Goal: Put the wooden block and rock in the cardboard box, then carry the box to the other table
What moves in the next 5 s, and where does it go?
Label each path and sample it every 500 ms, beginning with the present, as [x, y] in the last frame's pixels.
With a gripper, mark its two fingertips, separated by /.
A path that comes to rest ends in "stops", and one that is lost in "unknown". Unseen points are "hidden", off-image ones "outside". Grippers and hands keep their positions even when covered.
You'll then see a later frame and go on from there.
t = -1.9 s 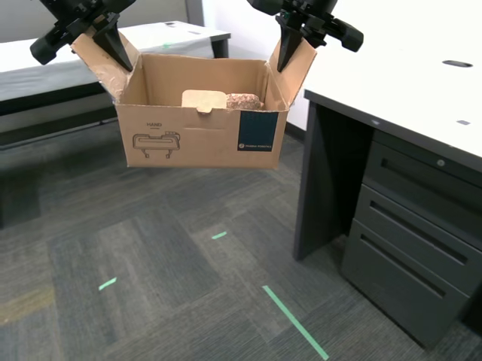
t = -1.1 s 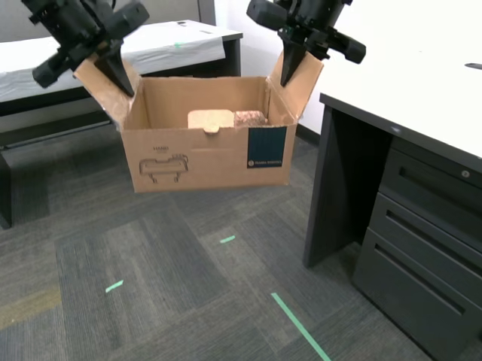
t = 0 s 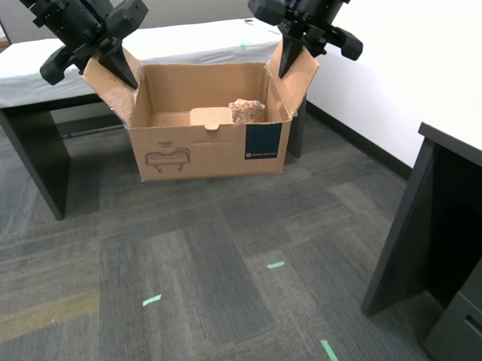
open cardboard box: [208, 119] [217, 110] [218, 103] [216, 100] [215, 100] [214, 99] [218, 94] [227, 90] [233, 96] [239, 101] [242, 103]
speckled pink rock: [246, 111] [253, 98] [256, 91] [255, 91] [256, 92] [255, 91] [260, 91] [267, 92] hidden hidden hidden
light wooden block: hidden hidden hidden hidden hidden hidden hidden [266, 89] [273, 96] [280, 103] [283, 105]
left gripper: [133, 90]/[137, 88] [138, 88]/[142, 86] [138, 77]/[142, 74] [137, 67]/[141, 65] [137, 66]/[141, 64] [137, 65]/[141, 62] [143, 58]/[147, 56] [154, 54]/[158, 52] [158, 63]/[162, 61] [161, 72]/[165, 69] [163, 75]/[166, 72]
right gripper: [280, 77]/[284, 79] [284, 60]/[288, 62] [287, 52]/[290, 54] [289, 55]/[293, 56] [290, 56]/[293, 57] [289, 56]/[293, 57] [294, 56]/[297, 58] [303, 56]/[307, 58] [310, 58]/[313, 60] [316, 60]/[320, 62] [319, 61]/[322, 63]

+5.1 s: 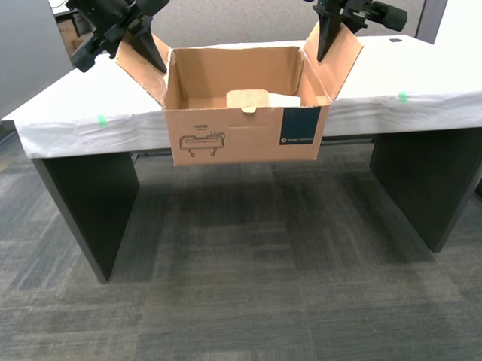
open cardboard box: [242, 103] [242, 103] [241, 102] [240, 101] [240, 101] [240, 101] [240, 99] [241, 96] [241, 92] [242, 89] [269, 96]
light wooden block: [283, 105] [283, 105] [282, 104] [282, 103] [281, 102] [282, 103] [281, 102] [281, 100] [280, 98] [281, 95] [307, 100]
left gripper: [163, 74]/[166, 72] [163, 75]/[166, 73] [161, 76]/[165, 74] [161, 75]/[165, 73] [161, 75]/[164, 73] [161, 76]/[165, 74] [163, 73]/[166, 70] [164, 69]/[168, 66] [166, 65]/[170, 63] [169, 60]/[173, 57] [195, 74]/[198, 72]
right gripper: [319, 62]/[322, 63] [318, 61]/[322, 62] [317, 60]/[321, 62] [316, 59]/[320, 60] [315, 59]/[319, 60] [315, 59]/[319, 61] [316, 59]/[320, 61] [316, 59]/[320, 60] [316, 59]/[320, 60] [318, 57]/[322, 59] [341, 59]/[345, 60]

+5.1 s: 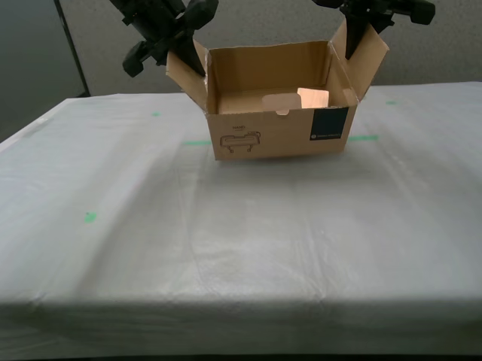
open cardboard box: [276, 99] [279, 107] [280, 118] [280, 114] [286, 121] [289, 126] stops
light wooden block: [313, 102] [313, 113] [315, 124] [314, 120] [315, 127] [316, 132] stops
left gripper: [202, 78]/[205, 76] [206, 78]/[209, 76] [207, 91]/[210, 89] [208, 89]/[211, 88] [195, 91]/[205, 85] [184, 94]/[205, 82] [185, 94]/[210, 79] [187, 92]/[214, 75] [189, 88]/[217, 70] [187, 90]/[220, 67] [186, 90]/[221, 66]
right gripper: [347, 59]/[351, 61] [353, 78]/[357, 80] [353, 88]/[357, 89] [352, 85]/[356, 86] [357, 84]/[375, 83] [350, 82]/[391, 86] [345, 82]/[390, 88] stops

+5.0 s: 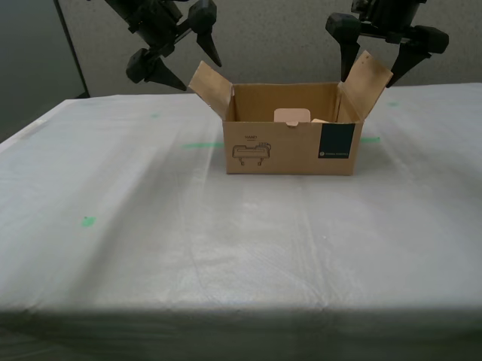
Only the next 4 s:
left gripper: [186, 90]/[221, 66] [186, 90]/[221, 66] [186, 90]/[221, 66] [186, 90]/[221, 66] [186, 90]/[221, 66] [186, 90]/[221, 66] [186, 90]/[221, 66] [186, 90]/[221, 66] [184, 80]/[219, 56]

